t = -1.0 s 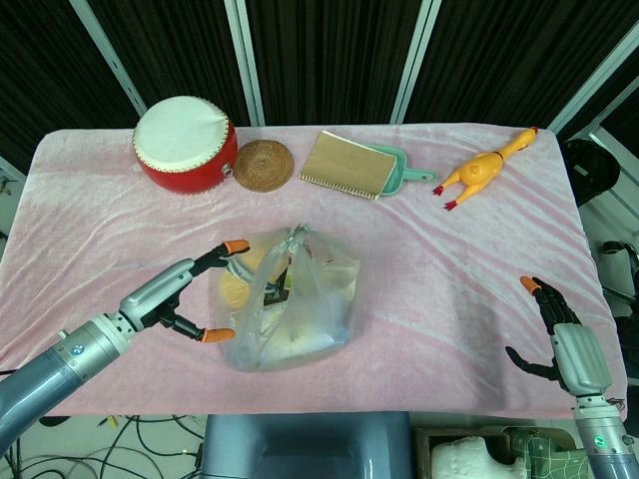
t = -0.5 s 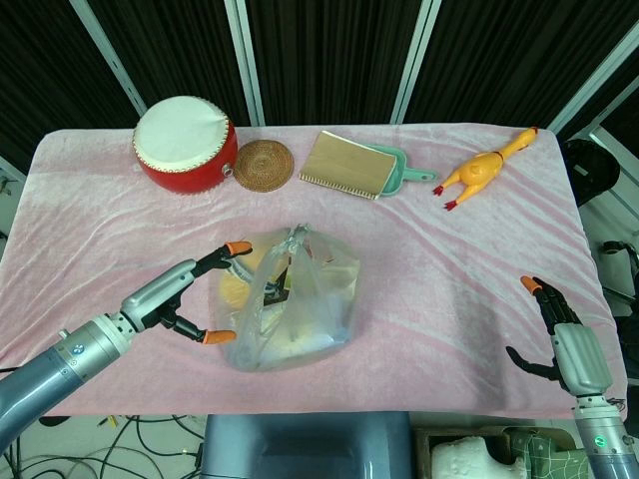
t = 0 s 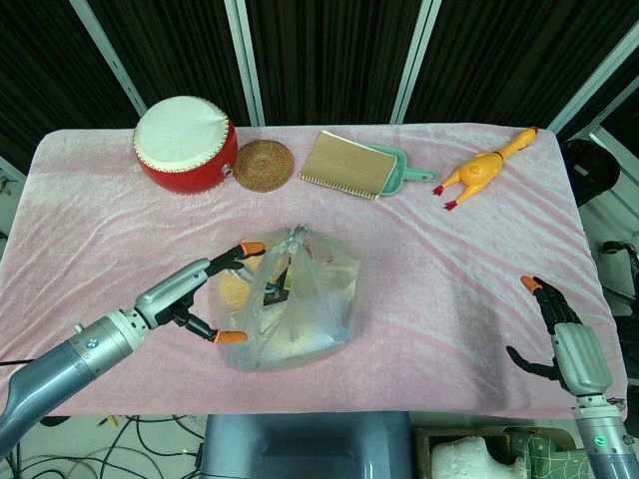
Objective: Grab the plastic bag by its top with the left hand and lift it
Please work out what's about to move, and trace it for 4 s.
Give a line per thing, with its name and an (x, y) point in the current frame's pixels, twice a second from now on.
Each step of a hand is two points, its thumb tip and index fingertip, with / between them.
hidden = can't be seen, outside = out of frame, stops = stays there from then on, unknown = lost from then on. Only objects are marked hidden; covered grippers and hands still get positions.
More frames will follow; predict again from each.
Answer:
filled translucent plastic bag: (289, 300) (289, 300) (290, 300) (292, 300) (299, 293) (327, 258) (291, 255) (305, 253) (325, 249)
left hand: (247, 336)/(265, 246) (277, 327)/(289, 236) (310, 321)/(329, 235) (335, 312)/(350, 239) (349, 299)/(360, 228) (341, 257)/(338, 198) (329, 227)/(301, 205) (336, 219)/(289, 215) (361, 218)/(306, 210)

